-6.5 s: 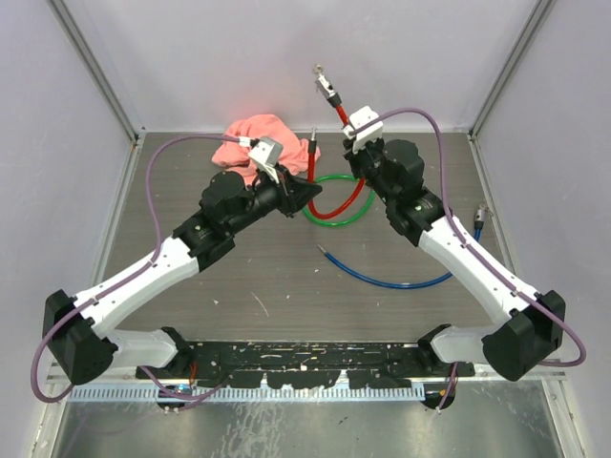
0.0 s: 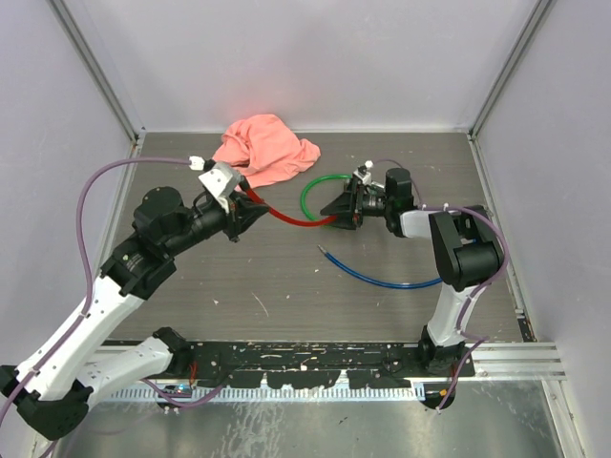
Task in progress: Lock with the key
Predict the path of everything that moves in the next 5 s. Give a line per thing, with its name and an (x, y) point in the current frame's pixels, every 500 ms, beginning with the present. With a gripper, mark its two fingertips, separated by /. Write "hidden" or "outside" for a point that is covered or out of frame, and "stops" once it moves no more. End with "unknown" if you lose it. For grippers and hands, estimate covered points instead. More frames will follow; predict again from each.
robot's left gripper: (264, 201)/(267, 204) (259, 174)/(262, 176) (258, 156)/(261, 158) (239, 129)/(242, 131) (244, 99)/(248, 102) (257, 113)/(260, 117) (279, 128)/(281, 132) (250, 119)/(279, 147) (255, 91)/(283, 93) (274, 79)/(290, 81) (280, 68)/(288, 70)
robot's right gripper: (320, 213)/(323, 222) (334, 226)/(340, 227) (339, 222)/(340, 221) (342, 214)/(339, 225) (352, 190)/(361, 171) (309, 177)/(309, 138) (286, 185)/(284, 169) (284, 157)/(286, 152) (282, 151)/(285, 146) stops

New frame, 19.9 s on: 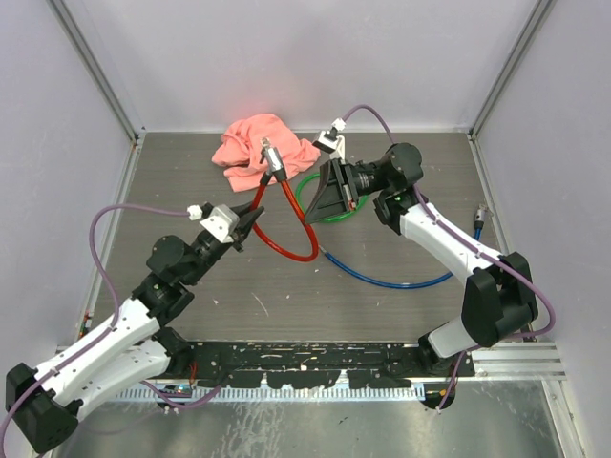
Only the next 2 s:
red cable lock: (285, 210) (289, 204) (304, 226) (321, 253) (303, 257)
robot's left gripper: (259, 203)/(262, 205) (267, 192)/(270, 194) (263, 196)/(265, 198) (269, 209)/(272, 211) (261, 211)/(263, 212)
robot's right gripper: (303, 221)/(302, 221) (302, 224)/(301, 224) (305, 219)/(303, 220) (309, 213)/(309, 213) (332, 196)/(332, 196)

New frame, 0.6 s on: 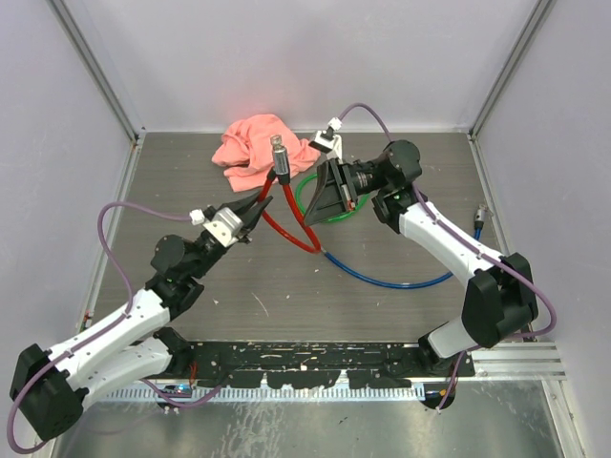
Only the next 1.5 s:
red cable lock: (289, 203) (308, 232) (317, 254) (299, 258)
robot's left gripper: (268, 192)/(270, 194) (262, 197)/(265, 200) (272, 217)/(274, 218) (254, 208)/(256, 208)
robot's right gripper: (302, 223)/(301, 223) (305, 218)/(304, 218) (315, 208)/(315, 208) (334, 206)/(335, 204)

